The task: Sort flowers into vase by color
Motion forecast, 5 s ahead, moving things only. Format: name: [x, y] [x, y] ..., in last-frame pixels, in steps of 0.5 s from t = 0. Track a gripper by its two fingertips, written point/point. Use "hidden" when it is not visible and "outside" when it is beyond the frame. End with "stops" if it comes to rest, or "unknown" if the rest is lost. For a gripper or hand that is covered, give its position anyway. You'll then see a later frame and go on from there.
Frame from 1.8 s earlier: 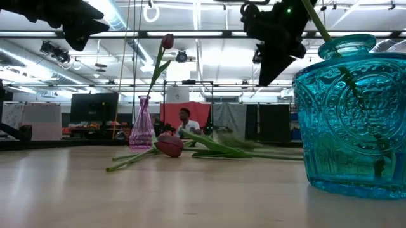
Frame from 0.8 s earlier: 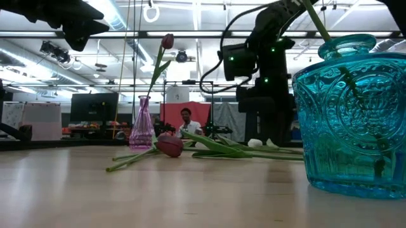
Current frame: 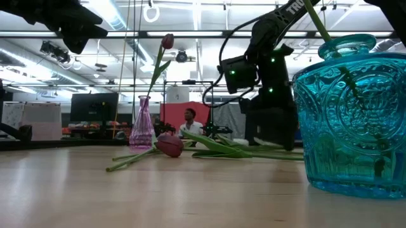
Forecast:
white tulip: [273, 146] [279, 52] [329, 24] [346, 10] [335, 19] [344, 39] [341, 54] [344, 54] stops
robot's right gripper: [289, 150]/[290, 150] [270, 62]/[270, 62] outside outside outside outside [352, 51]/[353, 57] [298, 130]/[301, 130] [258, 131]/[262, 132] [261, 150]/[263, 149] [270, 156]/[270, 156]

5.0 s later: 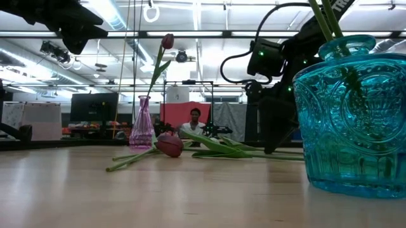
white tulip: [252, 148] [233, 87] [216, 14] [216, 14] [216, 14] [225, 10] [291, 2] [338, 6] [343, 21] [348, 36] [352, 47]
robot's left gripper: [107, 35]/[102, 24] [116, 39]/[111, 29] [156, 28]/[154, 19] [200, 17]/[199, 9] [213, 15]/[212, 6] [206, 11]/[204, 2] outside outside outside [135, 1]/outside outside
robot's right gripper: [270, 156]/[270, 156] [223, 86]/[223, 86] outside outside outside outside outside outside outside outside outside

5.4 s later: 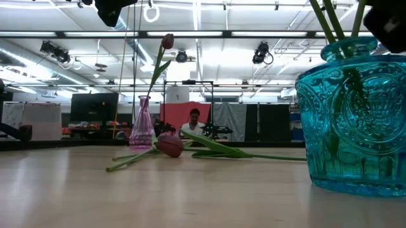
white tulip: [352, 47] [352, 47] [343, 57] stops
red tulip: [225, 150] [225, 150] [225, 150] [225, 150] [225, 150] [225, 151] [217, 133] [180, 60] [156, 20] [155, 16] [152, 15]
robot's left gripper: outside outside [114, 1]/outside [119, 26]/[113, 16] [119, 28]/[113, 18] [119, 28]/[114, 18] [119, 28]/[114, 18] [124, 28]/[120, 17] [143, 33]/[140, 23] [158, 29]/[155, 20] [162, 18]/[160, 9]
robot's right gripper: outside/[355, 1] [390, 82]/[378, 104] [318, 124]/[320, 132] [262, 122]/[265, 131] [246, 140]/[246, 142] [265, 163]/[263, 160] [258, 158]/[258, 158] [183, 70]/[183, 70] [152, 11]/[153, 11] [151, 3]/[151, 3] outside/[151, 0]

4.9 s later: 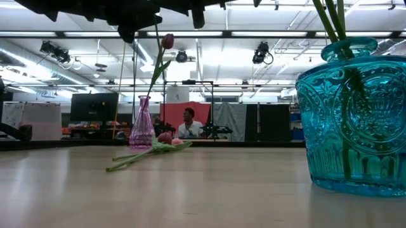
red tulip: [155, 16] [143, 15] [130, 13] [126, 19] [137, 34] [141, 56] [140, 73] stops
red tulip: [149, 151] [149, 151] [149, 151] [149, 151] [149, 151] [149, 151] [149, 151] [149, 151] [149, 152] [149, 153] [138, 154]
robot's left gripper: [161, 19]/[159, 10] [161, 16]/[161, 15] [146, 5]/[146, 5] [134, 32]/[134, 32] [144, 50]/[144, 50] [143, 75]/[144, 75] [134, 73]/[136, 70] [121, 60]/[124, 56] stops
robot's right gripper: [151, 0]/[151, 1] outside [164, 6]/[167, 15] [177, 24]/[181, 32] [177, 25]/[181, 34] [177, 23]/[180, 32] [180, 33]/[185, 41] [177, 56]/[184, 63] [154, 108]/[164, 111] [152, 144]/[163, 144] [147, 145]/[156, 146]

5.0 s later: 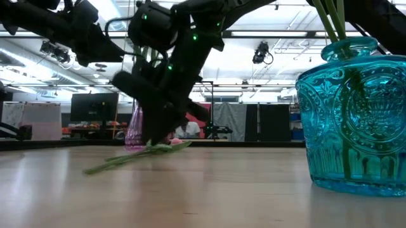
red tulip: [138, 154] [144, 155] [153, 154] [167, 152] [170, 152] [171, 152] [169, 151] [175, 145] [202, 116] [229, 87] [194, 57]
robot's left gripper: [122, 59]/[124, 53] [123, 57]/[123, 49] [123, 57]/[123, 50] [123, 57]/[123, 49] [123, 58]/[123, 50] [123, 57]/[123, 49] [123, 57]/[123, 49] [123, 57]/[123, 49] [123, 57]/[122, 48] [117, 40]/[113, 30] [123, 39]/[116, 27]
robot's right gripper: [144, 144]/[153, 145] [142, 143]/[151, 145] [166, 151]/[181, 150] [197, 137]/[210, 134] [181, 139]/[197, 138] [183, 149]/[199, 149] [181, 146]/[196, 146] [189, 147]/[196, 147] [202, 137]/[203, 137] [217, 92]/[217, 92] [159, 38]/[159, 38]

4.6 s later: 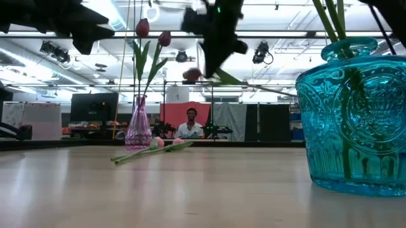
red tulip: [235, 82] [184, 50] [150, 30] [145, 28] [144, 28] [142, 28] [134, 25] [125, 21] [123, 19] [125, 24] [131, 32]
robot's left gripper: [114, 34]/[108, 23] [126, 40]/[120, 29] [139, 34]/[134, 24] [144, 22]/[136, 10] [146, 4]/outside [148, 6]/[147, 4] [136, 9]/[136, 8] [130, 25]/[130, 25] [128, 23]/[128, 23] [132, 33]/[132, 33] [134, 27]/[134, 27]
robot's right gripper: [210, 80]/[210, 80] [154, 32]/[154, 32] outside outside outside outside outside [178, 9]/[188, 15] [199, 27]/[209, 33] [208, 20]/[215, 31] [205, 38]/[213, 47]

